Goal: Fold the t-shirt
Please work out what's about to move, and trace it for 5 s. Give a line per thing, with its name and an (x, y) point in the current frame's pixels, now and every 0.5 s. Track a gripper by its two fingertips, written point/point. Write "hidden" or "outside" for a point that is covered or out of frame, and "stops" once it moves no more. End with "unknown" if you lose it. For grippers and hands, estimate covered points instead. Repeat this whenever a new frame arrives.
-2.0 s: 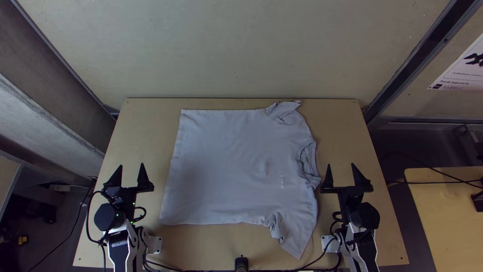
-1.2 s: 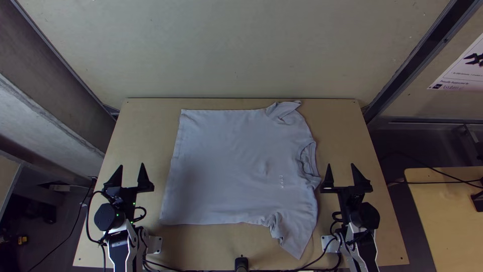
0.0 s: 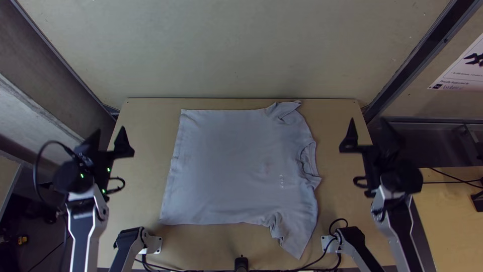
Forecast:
robot's left gripper: (102, 129)/(128, 126) (123, 99)/(146, 95) (149, 96)/(169, 93) (166, 105)/(184, 104) (170, 110)/(187, 109) (174, 111)/(191, 111) (172, 112)/(190, 112) (171, 108)/(188, 108) (170, 109)/(188, 108) (167, 107)/(185, 106) (166, 105)/(184, 103)
robot's right gripper: (349, 117)/(381, 117) (347, 80)/(376, 81) (327, 83)/(350, 85) (314, 90)/(333, 95) (313, 93)/(331, 98) (311, 95)/(329, 100) (306, 102)/(323, 108) (293, 111)/(309, 115) (287, 113)/(303, 113) (293, 108)/(310, 110) (294, 104)/(310, 108)

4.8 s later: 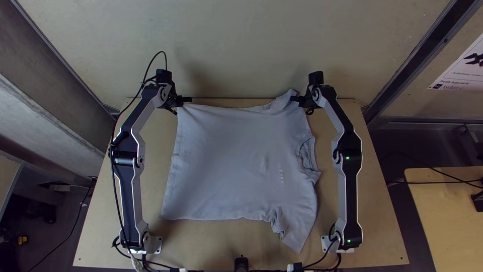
light grey t-shirt: (245, 165) (245, 165) (245, 170) (244, 176) (244, 179) stops
robot's left gripper: (167, 103)/(185, 102) (164, 108)/(182, 106) (159, 113)/(178, 111) (156, 129)/(175, 127) (156, 145)/(175, 143) (157, 149)/(176, 149) (153, 143)/(173, 145) (146, 169)/(166, 177) (148, 200)/(164, 212) (149, 208)/(163, 224) (157, 209)/(169, 224)
robot's right gripper: (294, 103)/(310, 106) (296, 104)/(314, 107) (299, 114)/(318, 116) (302, 132)/(322, 133) (302, 150)/(322, 151) (302, 154)/(322, 155) (310, 145)/(332, 148) (315, 164)/(339, 171) (306, 188)/(330, 192) (301, 203)/(324, 206) (300, 215)/(323, 216)

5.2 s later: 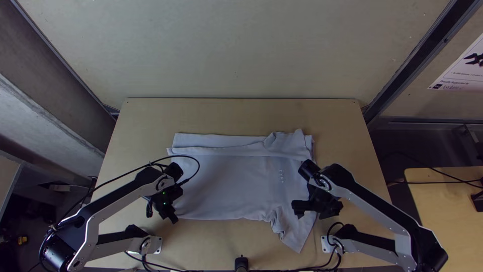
light grey t-shirt: (244, 180) (246, 178) (246, 177) (246, 175) (245, 167) (244, 159) (244, 154) stops
robot's left gripper: (159, 207)/(171, 223) (157, 195)/(171, 209) (154, 193)/(169, 206) (154, 189)/(169, 201) (153, 176)/(169, 187) (158, 156)/(174, 165) (160, 143)/(177, 152) (160, 144)/(177, 152) (158, 141)/(175, 143) (151, 143)/(163, 139) (155, 155)/(165, 148)
robot's right gripper: (297, 218)/(320, 218) (297, 223)/(320, 222) (295, 226)/(317, 225) (296, 219)/(318, 216) (306, 193)/(329, 192) (307, 167)/(328, 166) (302, 150)/(322, 150) (300, 145)/(319, 145) (313, 133)/(334, 132) (323, 102)/(346, 106) (331, 98)/(354, 104)

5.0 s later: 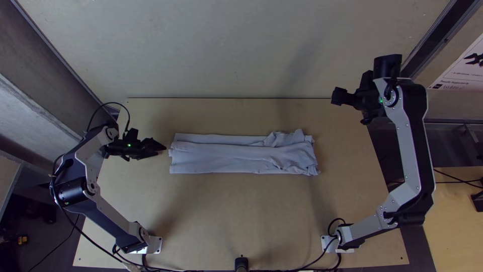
light grey t-shirt: (244, 153) (245, 153) (247, 153) (239, 153) (193, 149) (178, 147) (190, 147) (204, 147) (210, 148) stops
robot's left gripper: (155, 155)/(165, 148) (170, 153)/(180, 148) (193, 152)/(206, 150) (187, 151)/(201, 149) (136, 149)/(152, 145) (118, 138)/(138, 139) (147, 127)/(167, 133) (185, 130)/(204, 138) (217, 134)/(235, 140) (237, 140)/(255, 142) (211, 116)/(231, 119)
robot's right gripper: (331, 98)/(354, 104) (333, 105)/(357, 111) (332, 112)/(355, 119) (330, 119)/(352, 126) (325, 120)/(346, 127) (320, 120)/(341, 128) (322, 125)/(343, 133) (325, 129)/(346, 137) (326, 132)/(347, 141) (329, 134)/(349, 143) (337, 116)/(359, 123)

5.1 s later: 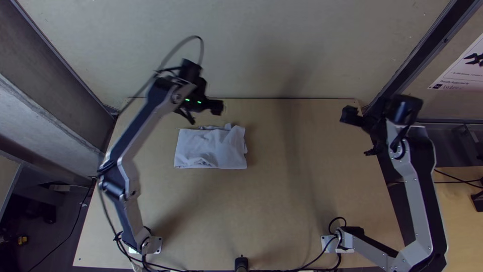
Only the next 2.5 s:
robot's left gripper: (200, 106)/(221, 109) (139, 96)/(165, 99) (100, 123)/(130, 123) (92, 155)/(122, 152) (112, 164)/(137, 160) (116, 169)/(140, 164)
robot's right gripper: (342, 106)/(365, 112) (362, 81)/(393, 83) (385, 118)/(421, 120) (366, 159)/(396, 161) (338, 158)/(363, 159) (330, 164)/(353, 164)

